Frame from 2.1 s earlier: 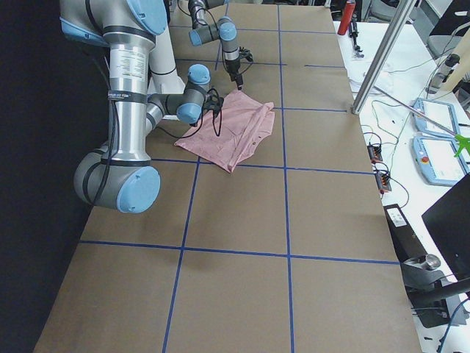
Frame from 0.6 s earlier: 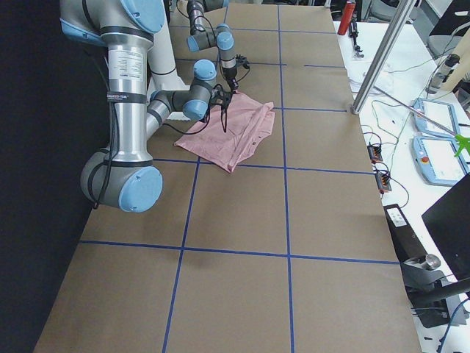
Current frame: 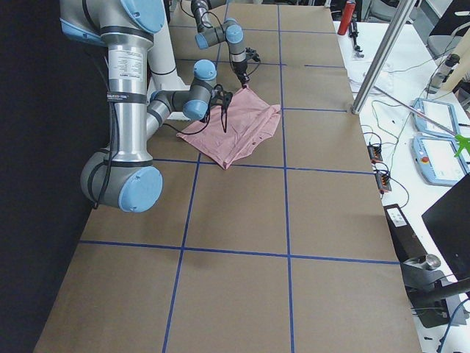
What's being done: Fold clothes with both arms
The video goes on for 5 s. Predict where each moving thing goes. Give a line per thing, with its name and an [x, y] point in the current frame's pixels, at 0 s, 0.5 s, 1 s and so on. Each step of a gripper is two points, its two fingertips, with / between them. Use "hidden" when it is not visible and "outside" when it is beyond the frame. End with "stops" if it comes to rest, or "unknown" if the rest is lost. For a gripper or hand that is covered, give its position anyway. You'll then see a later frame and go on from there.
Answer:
pink shirt: [234, 127] [249, 120] [261, 114] [269, 111] stops
robot's left gripper: [245, 88]/[245, 88] [268, 84]/[268, 84] [297, 84]/[297, 84] [308, 87]/[308, 87] [306, 84]/[310, 88] [276, 72]/[283, 78] [236, 79]/[244, 85] [217, 86]/[226, 93] [220, 87]/[229, 93] [221, 88]/[228, 93] [224, 91]/[226, 92]
robot's right gripper: [213, 105]/[206, 121] [215, 106]/[208, 122] [222, 108]/[215, 123] [228, 109]/[221, 125] [231, 109]/[224, 125] [234, 111]/[227, 126] stops

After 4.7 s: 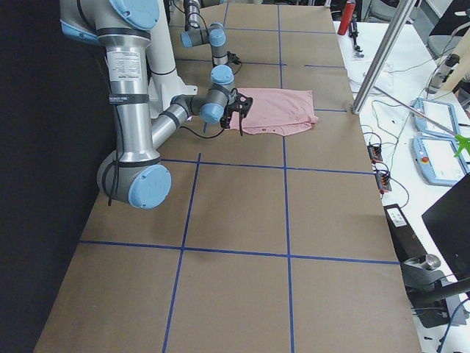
robot's left gripper: [222, 89]/[227, 93] [225, 91]/[226, 91] [228, 89]/[228, 89] [230, 86]/[230, 86] stops

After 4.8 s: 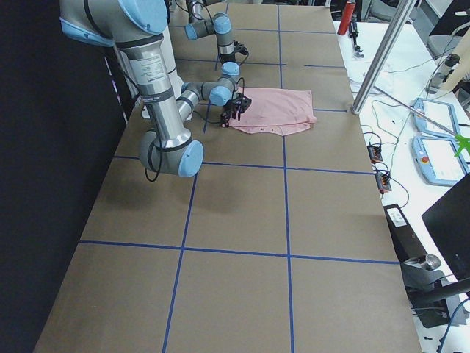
pink shirt: [269, 111] [269, 111] [269, 112] [266, 111] [261, 110] [256, 109] [259, 109] [264, 110] [270, 110] stops
robot's left gripper: [232, 84]/[233, 84] [232, 84]/[233, 84] [232, 84]/[232, 84] [224, 82]/[224, 82] [210, 73]/[210, 73] [209, 72]/[209, 73] [226, 73]/[226, 73] [236, 76]/[236, 77] [271, 76]/[272, 77] [291, 63]/[297, 66] [290, 56]/[297, 61]
robot's right gripper: [233, 119]/[227, 126] [230, 121]/[229, 123] [231, 118]/[230, 119] [229, 114]/[229, 115] [217, 106]/[217, 107] [220, 104]/[219, 104] [238, 106]/[237, 107] [249, 108]/[249, 108] [278, 106]/[277, 107] [307, 108]/[301, 118] [320, 108]/[313, 122]

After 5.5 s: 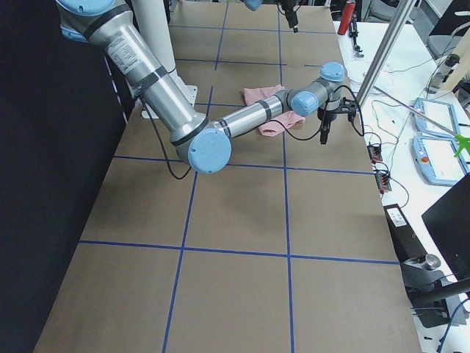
robot's left gripper: [292, 29]/[296, 33] [292, 0]/[292, 7] outside outside outside/[272, 1] outside/[270, 1] stops
robot's right gripper: [325, 128]/[323, 144] [298, 180]/[301, 201] [265, 220]/[269, 245] [260, 222]/[263, 249] [264, 219]/[267, 245] [263, 219]/[266, 246] [260, 223]/[260, 250] [260, 228]/[258, 254] stops

